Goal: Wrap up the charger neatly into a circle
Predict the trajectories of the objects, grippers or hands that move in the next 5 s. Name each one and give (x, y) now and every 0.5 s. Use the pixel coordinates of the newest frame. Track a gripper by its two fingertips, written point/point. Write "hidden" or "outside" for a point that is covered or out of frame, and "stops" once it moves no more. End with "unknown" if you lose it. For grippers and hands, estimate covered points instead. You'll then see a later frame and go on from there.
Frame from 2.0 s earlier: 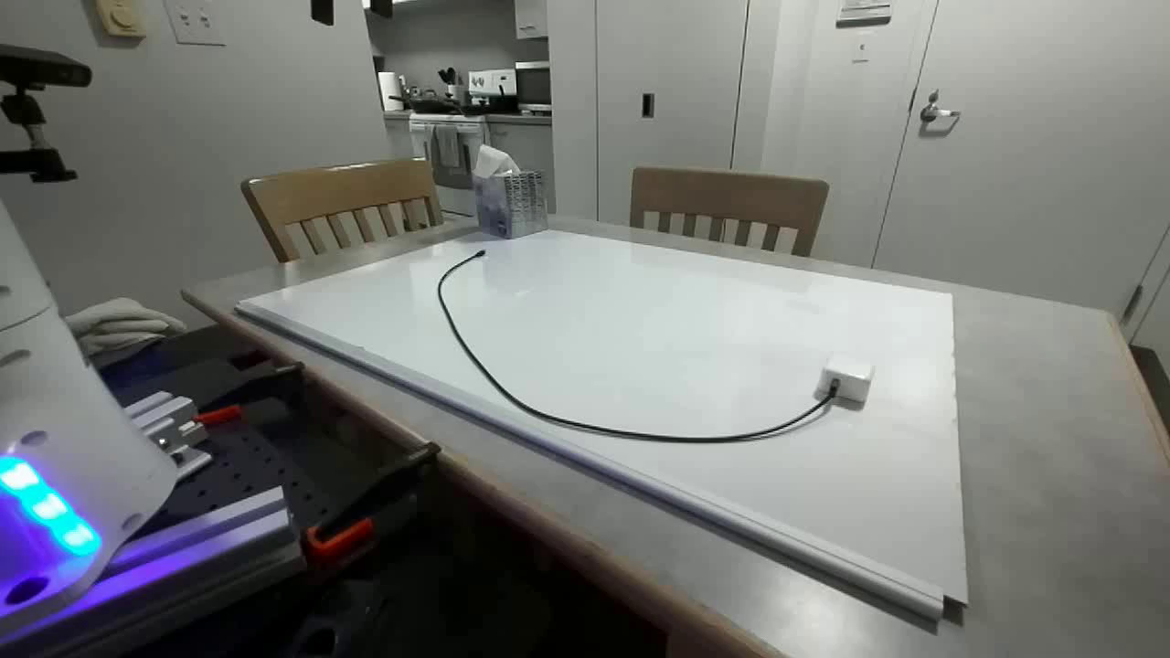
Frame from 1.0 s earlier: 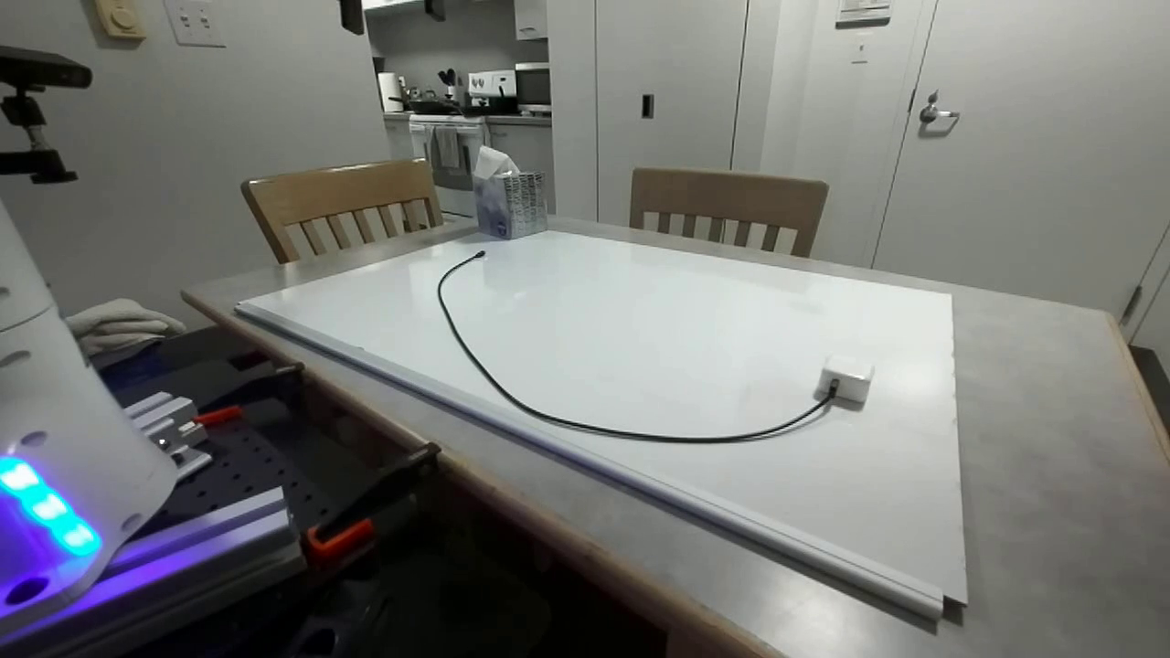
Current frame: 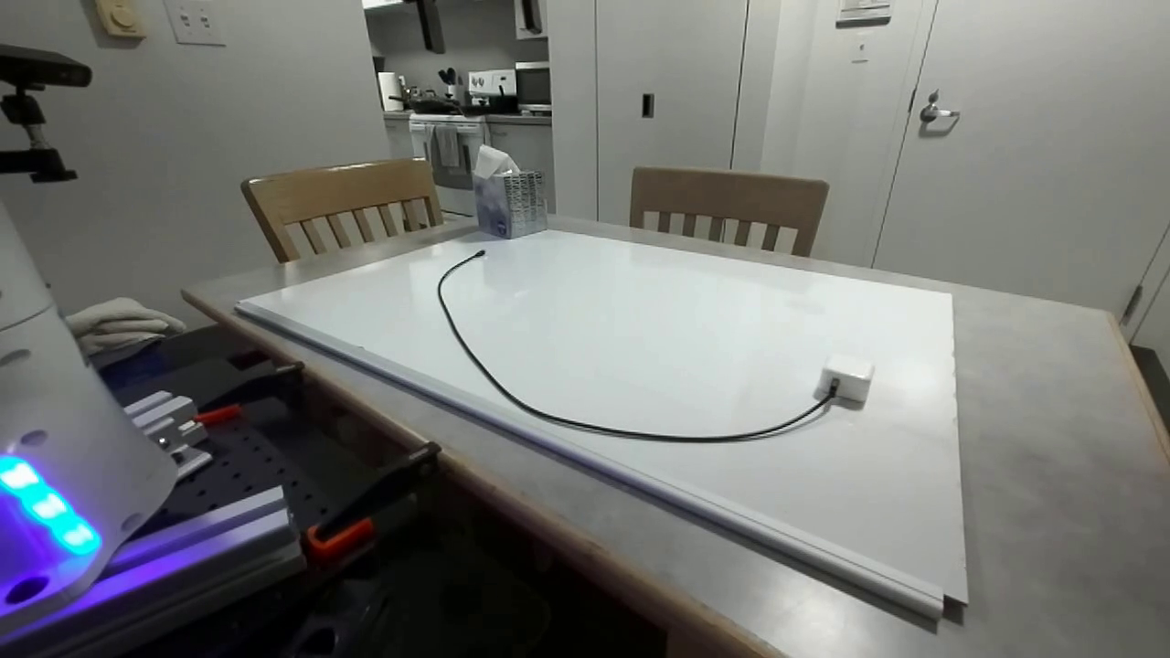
gripper: (539, 31)/(449, 51) (657, 70)/(556, 89) (687, 87)/(585, 105) (702, 89)/(600, 109) (780, 165)/(678, 185) (797, 185)/(698, 204) (819, 194)/(714, 207) (835, 249)/(736, 247) (863, 320)/(766, 312) (861, 314)/(766, 309) (849, 340)/(754, 333)

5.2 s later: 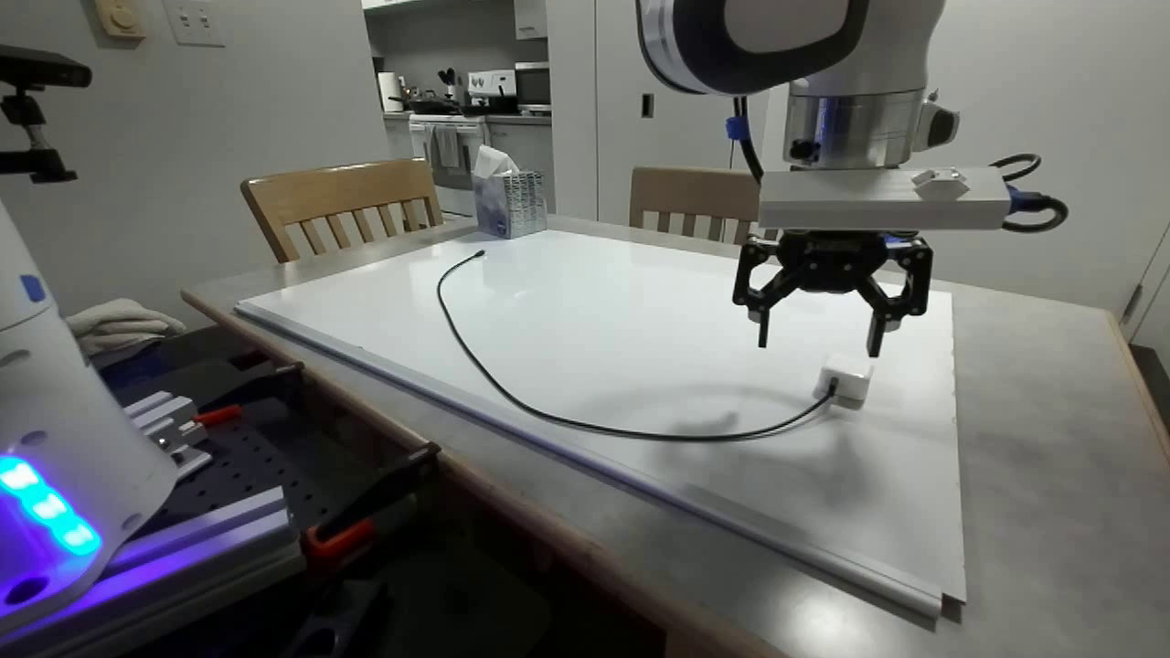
white charger block: (846, 378) (846, 378) (846, 378) (846, 378) (846, 378) (846, 378) (846, 378) (846, 378) (841, 354) (822, 323) (804, 304)
black charger cable: (589, 384) (589, 384) (589, 384) (589, 384) (589, 384) (589, 384) (589, 384) (589, 384) (596, 375) (600, 361) (600, 353)
gripper: (868, 349)/(769, 344) (890, 343)/(788, 340) (903, 352)/(799, 343) (911, 368)/(812, 355) (889, 366)/(797, 348) (881, 379)/(790, 358) (885, 379)/(795, 359) (871, 395)/(803, 378) (869, 379)/(822, 371) (832, 318)/(792, 319) (828, 314)/(789, 316)

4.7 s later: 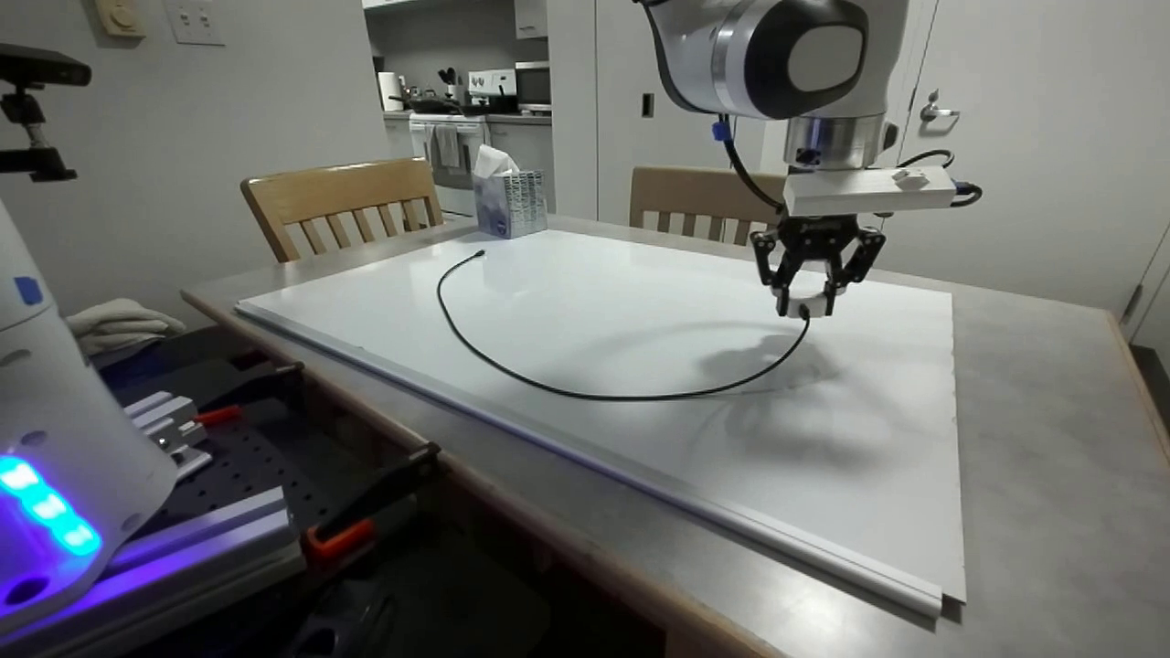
white charger block: (806, 305) (803, 304) (753, 278) (734, 269) (680, 251) (668, 249) (639, 247) (621, 249) (610, 253) (606, 254) (591, 253)
black charger cable: (600, 353) (600, 353) (588, 339) (584, 334) (572, 320) (570, 318) (566, 312) (563, 309) (560, 306) stops
gripper: (822, 310)/(784, 312) (819, 310)/(782, 312) (752, 273)/(724, 279) (754, 275)/(726, 282) (690, 250)/(671, 259) (678, 250)/(662, 259) (645, 245)/(636, 255) (632, 247)/(626, 257) (613, 252)/(616, 262) (611, 253)/(615, 263) (592, 253)/(604, 260)

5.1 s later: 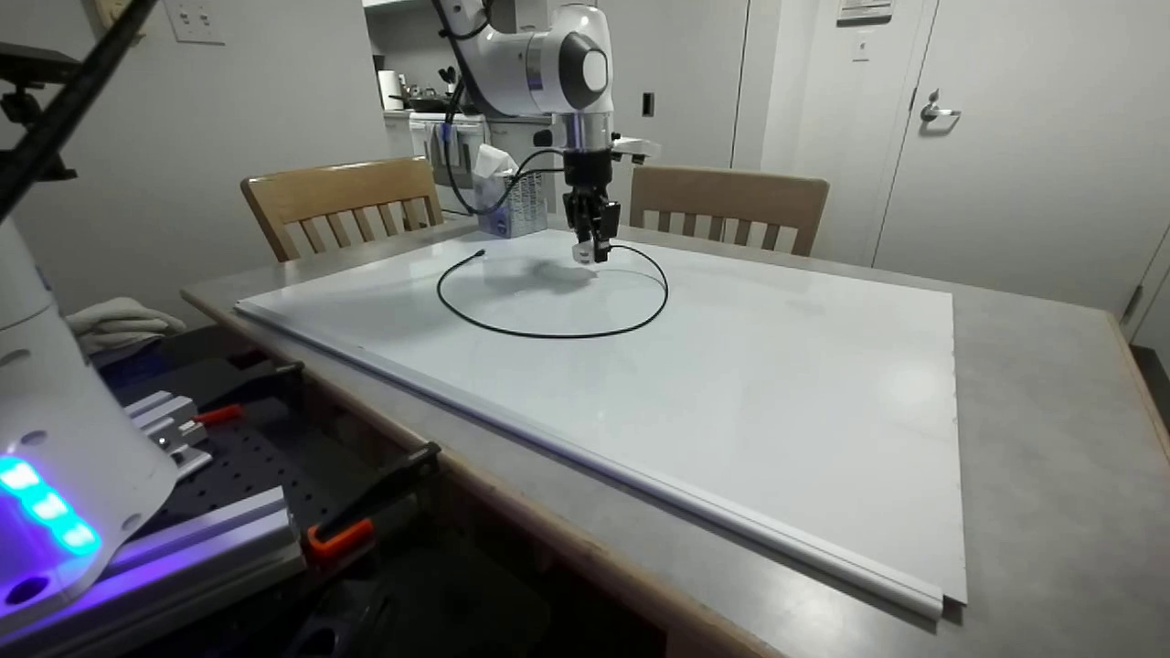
gripper: (586, 254)/(601, 259) (570, 250)/(590, 249) (579, 240)/(611, 241) (599, 229)/(623, 242) (603, 219)/(622, 231) (567, 205)/(586, 215) (538, 197)/(563, 205) (525, 199)/(551, 208) (481, 202)/(511, 210) (449, 203)/(484, 210) (445, 208)/(479, 215)

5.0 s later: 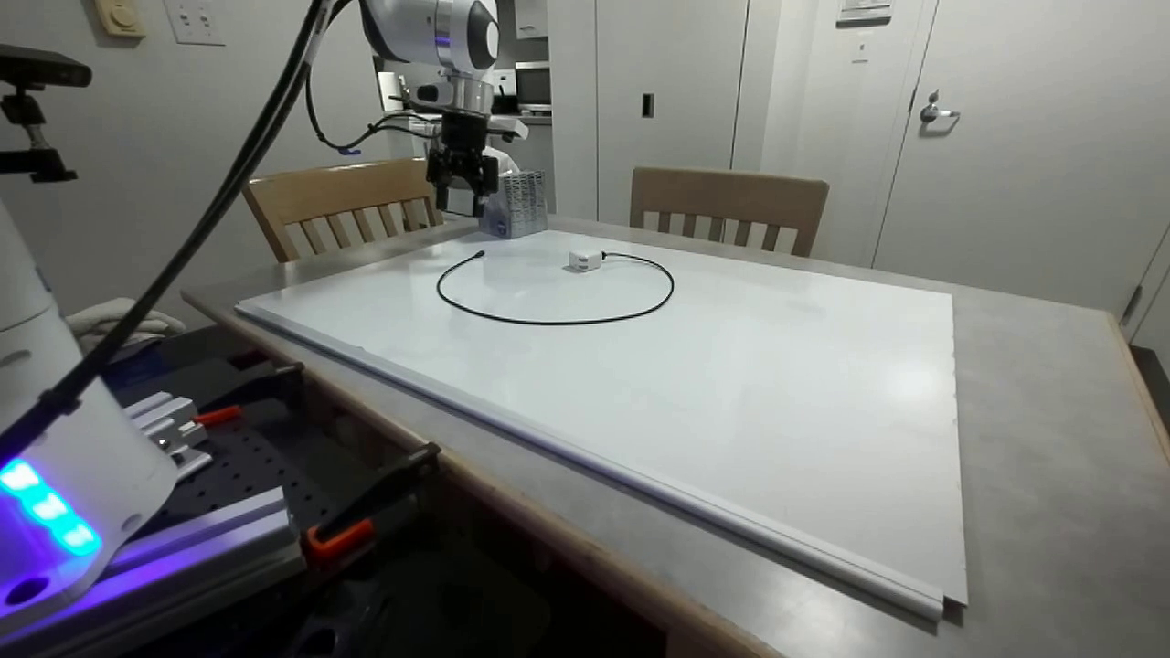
gripper: (445, 208)/(479, 215) (429, 219)/(461, 226) (436, 236)/(469, 240) (442, 241)/(473, 245) (443, 244)/(473, 249) (449, 249)/(477, 255) (455, 254)/(479, 257) (462, 254)/(471, 256) (469, 256)/(469, 256) (479, 257)/(479, 257) (494, 256)/(495, 256)

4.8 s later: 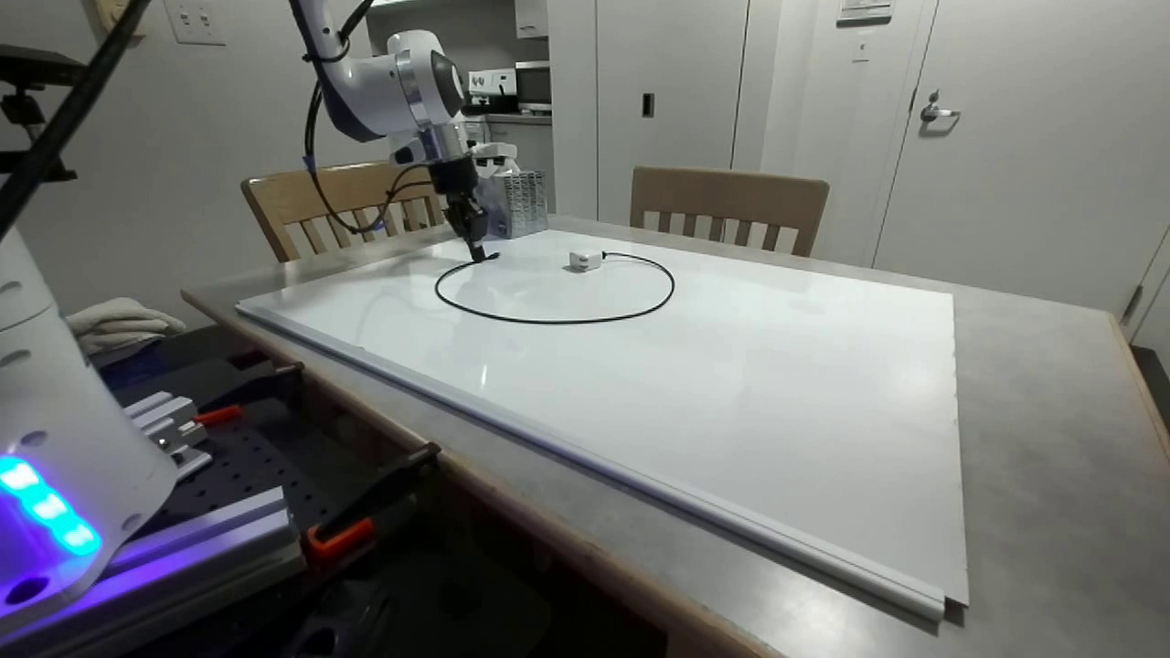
gripper: (480, 257)/(480, 257) (520, 249)/(521, 249) (503, 230)/(510, 233) (474, 231)/(487, 245) (487, 243)/(501, 258) (483, 245)/(500, 258) (485, 251)/(505, 263) (489, 253)/(508, 263) (499, 254)/(509, 259) stops

